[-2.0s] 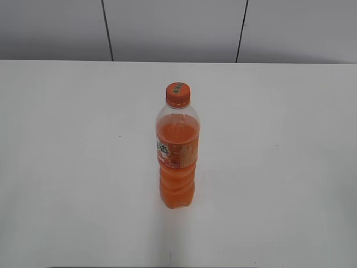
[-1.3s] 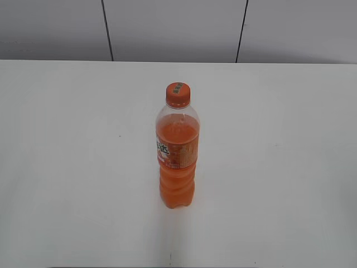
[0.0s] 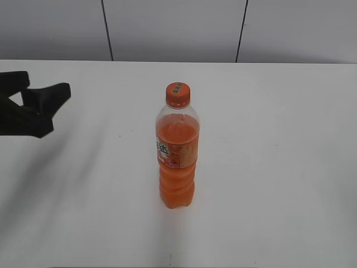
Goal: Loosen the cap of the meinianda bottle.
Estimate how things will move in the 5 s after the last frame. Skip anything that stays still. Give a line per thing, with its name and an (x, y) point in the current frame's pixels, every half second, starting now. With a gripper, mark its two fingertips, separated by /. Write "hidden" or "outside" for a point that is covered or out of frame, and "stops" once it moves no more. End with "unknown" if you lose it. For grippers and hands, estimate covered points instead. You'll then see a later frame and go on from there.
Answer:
orange soda bottle: (177, 147) (177, 147) (177, 147) (177, 147) (177, 147) (178, 144) (175, 136) (169, 121) (163, 107) stops
robot's left gripper: (31, 77)/(60, 86) (77, 132)/(90, 152) (114, 152)/(115, 177) (162, 154)/(160, 178) (190, 157)/(189, 182) (197, 157)/(197, 177) (192, 130)/(195, 147) (181, 104)/(184, 119) (181, 115)/(183, 131) stops

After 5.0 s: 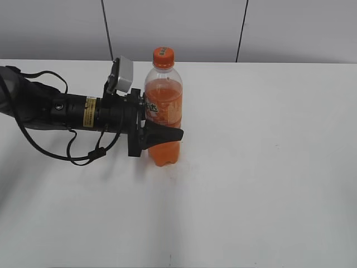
orange soda bottle: (164, 109) (164, 109) (166, 110) (172, 111) stops
robot's left gripper: (181, 117)/(183, 133) (181, 118)/(183, 133) (182, 119)/(184, 134) (190, 122)/(191, 139) stops
robot's right gripper: outside outside outside outside/(275, 10) (176, 6)/(212, 19) (157, 40)/(193, 48) (151, 57)/(186, 60) (156, 59)/(187, 61) (162, 65)/(183, 66) (164, 66)/(182, 65) (166, 70)/(177, 61)

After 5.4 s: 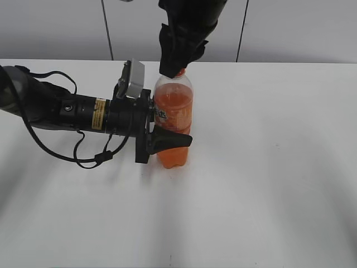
robot's right gripper: (169, 73)/(172, 60) (174, 76)/(168, 61) (175, 76)/(166, 62) (175, 78)/(163, 58) (168, 72)/(159, 45) (153, 48)/(167, 30) (165, 33)/(196, 32) (158, 43)/(189, 44) (159, 60)/(189, 61) (159, 69)/(186, 69) (165, 69)/(183, 68)

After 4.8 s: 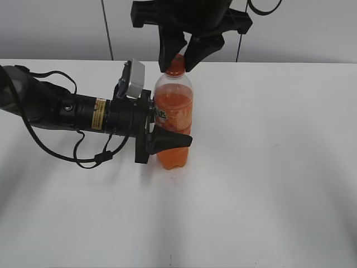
robot's right gripper: (164, 69)/(182, 69) (167, 72)/(180, 65) (174, 74)/(176, 61) (177, 75)/(171, 61) (177, 75)/(171, 61) (174, 80)/(167, 58) (165, 63)/(162, 38) (150, 26)/(179, 26) (158, 45)/(187, 49) (154, 65)/(182, 68) (161, 66)/(179, 67)

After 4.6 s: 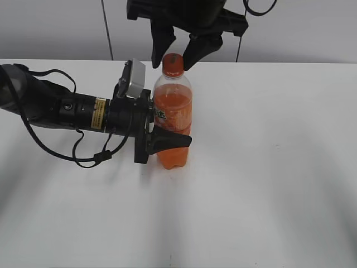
robot's right gripper: (155, 65)/(181, 68) (161, 66)/(179, 66) (164, 72)/(174, 62) (168, 75)/(167, 60) (169, 75)/(166, 60) (169, 75)/(166, 60) (169, 79)/(165, 55) (151, 48)/(159, 25) (161, 34)/(191, 33) (156, 52)/(187, 54) (156, 64)/(185, 65)

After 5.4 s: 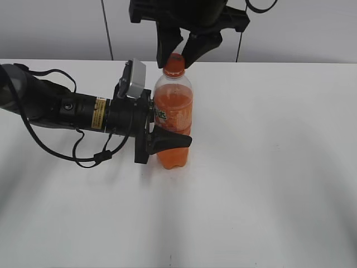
robot's right gripper: (162, 64)/(182, 65) (163, 67)/(179, 62) (165, 74)/(168, 60) (171, 75)/(164, 60) (173, 75)/(162, 61) (174, 75)/(163, 60) (173, 75)/(163, 59) (170, 72)/(159, 51) (154, 45)/(158, 25) (147, 33)/(174, 36) (163, 39)/(190, 44)

